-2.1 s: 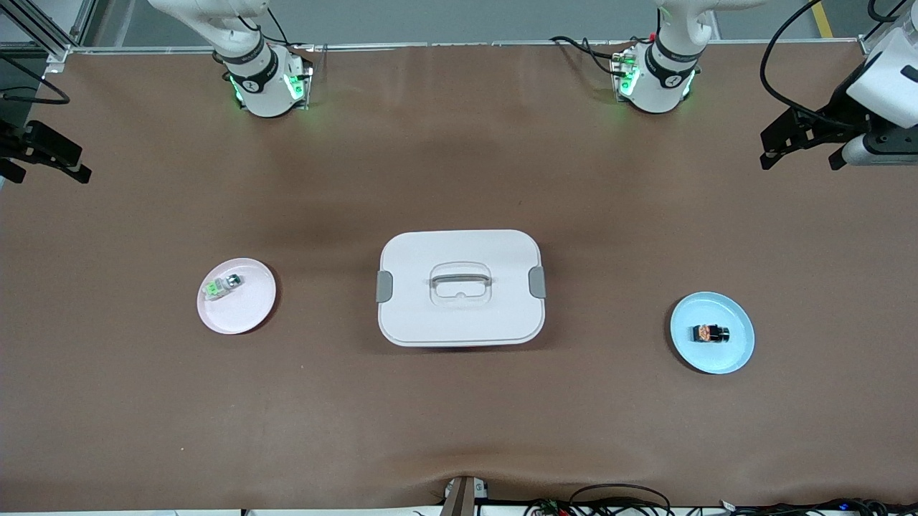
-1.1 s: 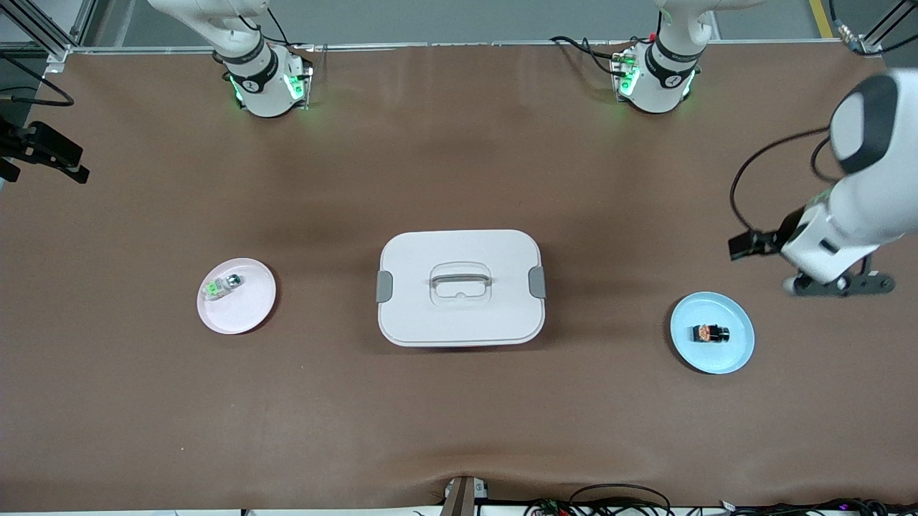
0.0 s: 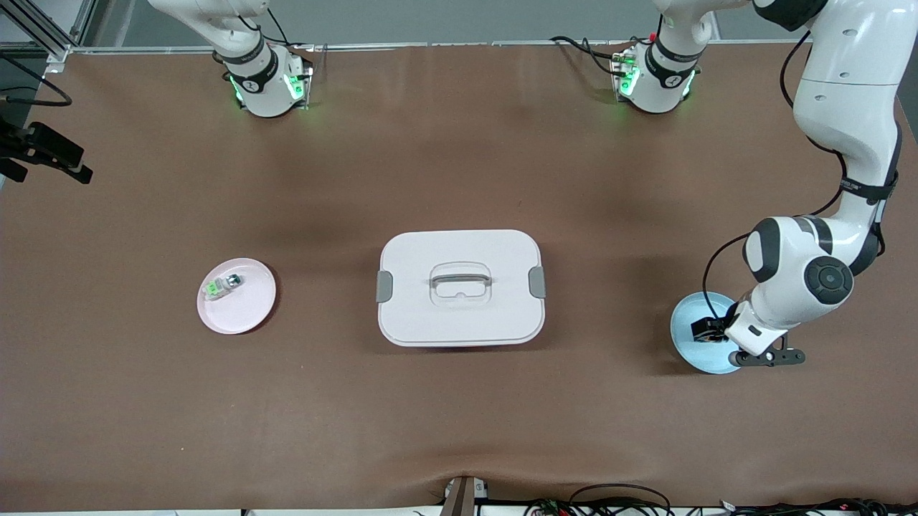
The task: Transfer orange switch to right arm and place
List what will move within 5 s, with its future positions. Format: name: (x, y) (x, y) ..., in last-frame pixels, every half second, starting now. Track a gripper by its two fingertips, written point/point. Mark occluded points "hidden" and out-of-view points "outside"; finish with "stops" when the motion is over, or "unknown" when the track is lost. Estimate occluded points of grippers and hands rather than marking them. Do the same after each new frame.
orange and black switch: (711, 334) (711, 334) (681, 318) (651, 301) (621, 285) (535, 252) (456, 226) (409, 212) (406, 211) stops
robot's left gripper: (700, 335)/(739, 334) (697, 332)/(735, 331) (699, 333)/(728, 333) (684, 327)/(716, 329) (610, 287)/(643, 283) (518, 253)/(546, 236) (447, 237)/(467, 209) (400, 223)/(413, 192) (397, 222)/(407, 190) (398, 223)/(406, 190) (392, 220)/(400, 186)
robot's right gripper: (27, 176)/(88, 178) (29, 178)/(89, 179) (28, 179)/(89, 180) (29, 177)/(89, 178) (32, 181)/(92, 181) (63, 185)/(120, 181) (123, 191)/(174, 185) (228, 179)/(276, 173) (282, 180)/(329, 175) (326, 178)/(372, 173) (352, 200)/(396, 198)

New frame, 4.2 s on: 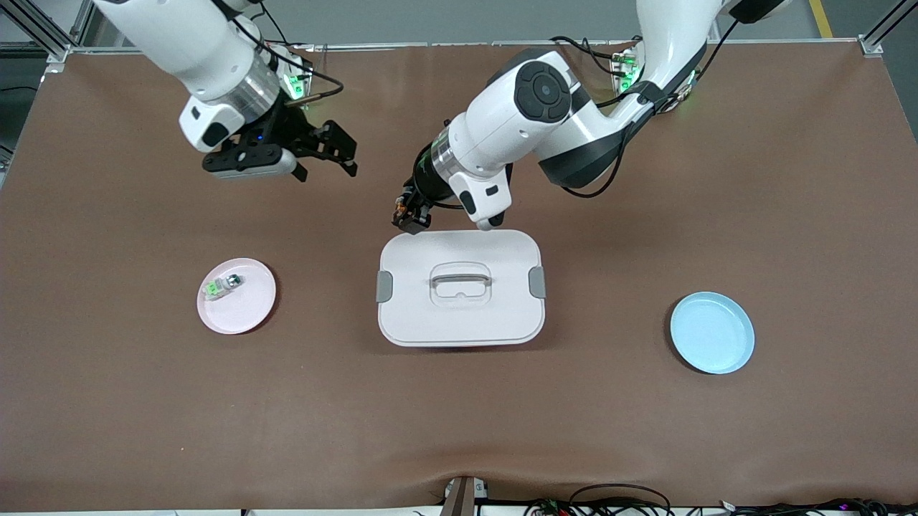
orange and black switch: (404, 211) (402, 211) (400, 212) (399, 212) (397, 212) (399, 216) (400, 221) (402, 222) (403, 223) (407, 227) (413, 234)
robot's left gripper: (398, 223)/(407, 190) (396, 223)/(404, 189) (390, 220)/(397, 185) (391, 221)/(397, 186) (389, 221)/(395, 186) (391, 224)/(397, 189) (394, 229)/(399, 193) (396, 231)/(401, 195) (396, 230)/(401, 194) (393, 229)/(399, 183) (412, 246)/(416, 195)
robot's right gripper: (308, 177)/(354, 172) (335, 187)/(380, 184) (361, 203)/(405, 202) (366, 204)/(408, 204) (387, 205)/(404, 204) (389, 208)/(407, 208) (381, 210)/(411, 213) (390, 219)/(414, 221) (395, 219)/(413, 220) (396, 222)/(412, 223) (406, 227)/(421, 228)

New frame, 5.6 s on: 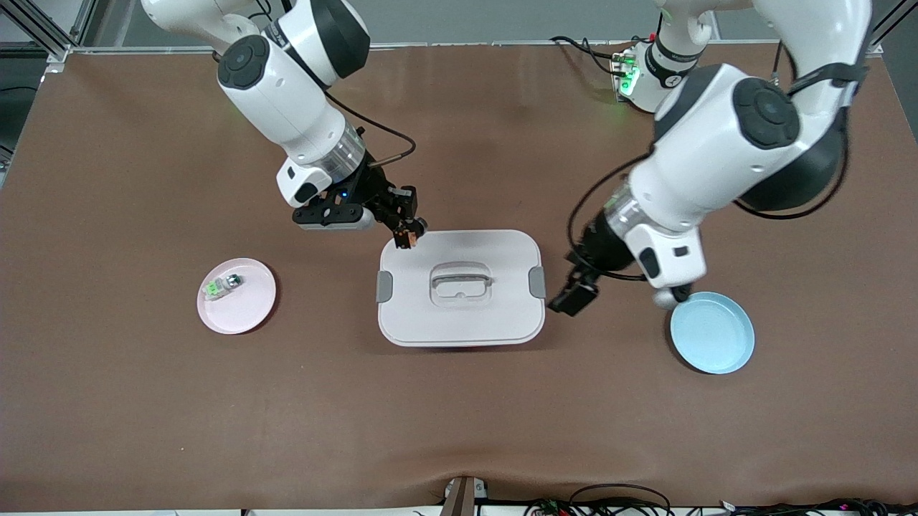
orange and black switch: (410, 235) (369, 239) (317, 255) (265, 272) (240, 282) hidden hidden hidden hidden hidden hidden
robot's left gripper: (551, 306)/(567, 262) (683, 321)/(722, 290) (770, 290)/(827, 273) (759, 219)/(821, 209) (759, 186)/(817, 182) (751, 187)/(810, 183) (747, 192)/(805, 189) (751, 193)/(809, 189) (765, 196)/(824, 189) (767, 197)/(825, 190) (761, 203)/(819, 197)
robot's right gripper: (398, 228)/(414, 228) (357, 233)/(373, 231) (289, 250)/(304, 243) (248, 271)/(260, 259) (226, 293)/(233, 279) (217, 299)/(222, 285) (220, 305)/(224, 292) (225, 308)/(228, 294) (229, 310)/(231, 295) (210, 318)/(220, 280) (150, 294)/(173, 252)

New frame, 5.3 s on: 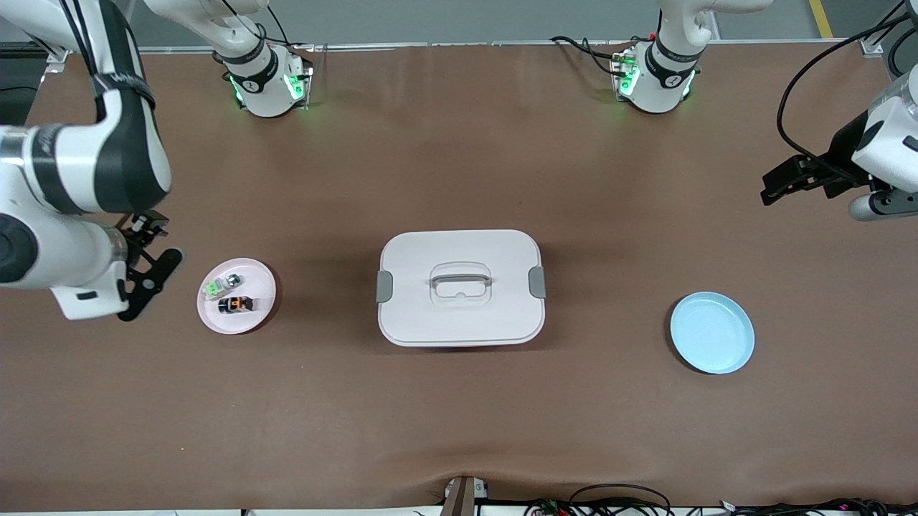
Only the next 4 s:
robot's left gripper: (766, 200)/(824, 193) (780, 180)/(843, 176) (758, 171)/(822, 173) (766, 148)/(831, 149) (765, 150)/(828, 150) (761, 154)/(824, 155) (762, 156)/(825, 157) (760, 157)/(823, 158) (756, 161)/(819, 162)
robot's right gripper: (127, 273)/(160, 232) (108, 252)/(158, 223) (92, 236)/(153, 225) (66, 216)/(129, 223) (28, 214)/(89, 209) (30, 213)/(95, 204) (39, 207)/(106, 196) (35, 187)/(99, 181) (42, 179)/(101, 175)

